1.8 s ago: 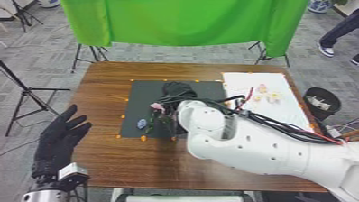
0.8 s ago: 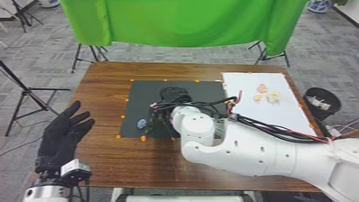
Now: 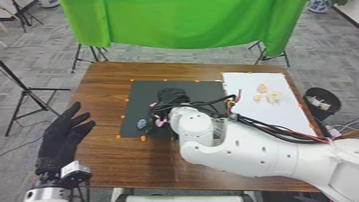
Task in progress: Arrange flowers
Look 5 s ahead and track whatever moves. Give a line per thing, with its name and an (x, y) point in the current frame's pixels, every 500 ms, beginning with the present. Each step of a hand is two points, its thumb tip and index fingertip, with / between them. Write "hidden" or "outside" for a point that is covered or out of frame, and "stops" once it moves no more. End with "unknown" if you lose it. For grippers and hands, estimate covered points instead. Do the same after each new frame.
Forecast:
left black-gloved robot hand: (50, 129)/(79, 103) (53, 131)/(81, 105) (56, 134)/(83, 107) (58, 134)/(85, 107) (59, 132)/(86, 106) (59, 131)/(86, 104) (59, 131)/(86, 104) (60, 130)/(87, 104) (59, 130)/(87, 104) (58, 131)/(85, 104) (56, 131)/(84, 105)
right black-gloved robot hand: (169, 118)/(156, 114) (209, 104)/(196, 103) (249, 90)/(236, 91) (264, 88)/(252, 90) (263, 95)/(250, 97) (261, 102)/(248, 104) (261, 104)/(250, 107) (263, 107)/(258, 109) (264, 103)/(258, 105) (234, 101)/(227, 102) (206, 103)/(199, 104)

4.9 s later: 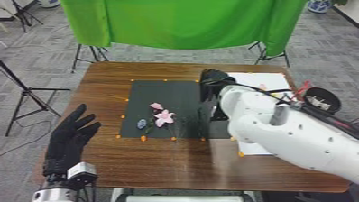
right black-gloved robot hand: (210, 99)/(203, 100) (189, 116)/(183, 117) (185, 121)/(178, 122) (187, 118)/(176, 117) (189, 115)/(173, 113) (240, 94)/(225, 94) (281, 84)/(267, 85) (270, 98)/(256, 100) (275, 100)/(263, 103) (275, 104)/(269, 108) (277, 102)/(271, 104)

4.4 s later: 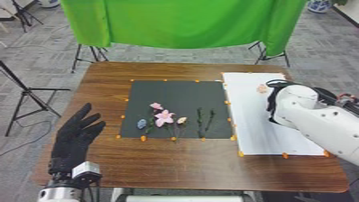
right black-gloved robot hand: (275, 105)/(268, 109) (276, 102)/(271, 105) (264, 92)/(258, 93) (227, 91)/(220, 92) (208, 103)/(200, 104) (209, 109)/(202, 111) (212, 106)/(202, 106) (216, 103)/(201, 102) (218, 101)/(201, 99) (224, 104)/(209, 102) (222, 109)/(206, 107)

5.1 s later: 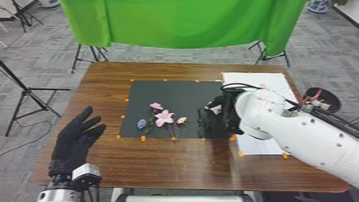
round peach-pink blossom: (262, 89) (262, 89) (262, 89) (262, 89) hidden hidden hidden hidden hidden (253, 99) (254, 101)
left black-gloved robot hand: (63, 134)/(91, 107) (65, 133)/(92, 106) (66, 132)/(94, 105) (68, 131)/(95, 104) (69, 129)/(96, 103) (69, 127)/(97, 101) (70, 125)/(98, 100) (71, 125)/(98, 100) (72, 125)/(99, 100) stops
right black-gloved robot hand: (222, 111)/(205, 108) (240, 100)/(224, 97) (259, 89)/(243, 85) (278, 79)/(262, 74) (274, 84)/(259, 81) (271, 89)/(256, 88) (267, 94)/(253, 95) (263, 96)/(249, 97) (258, 98)/(246, 100) (254, 100)/(242, 103) (257, 103)/(249, 105)

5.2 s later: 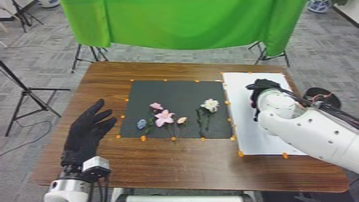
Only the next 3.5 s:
round peach-pink blossom: (255, 102) hidden hidden (215, 122) (216, 122) stops
left black-gloved robot hand: (75, 125)/(103, 100) (71, 129)/(98, 103) (68, 131)/(96, 105) (68, 131)/(95, 105) (68, 133)/(95, 107) (68, 135)/(95, 110) (55, 132)/(82, 107) (20, 115)/(42, 98)
right black-gloved robot hand: (257, 104)/(252, 107) (251, 96)/(244, 97) (238, 102)/(230, 103) (225, 118)/(218, 120) (220, 117)/(211, 114) (220, 104)/(207, 94) (243, 79)/(229, 77) (267, 64)/(253, 68)

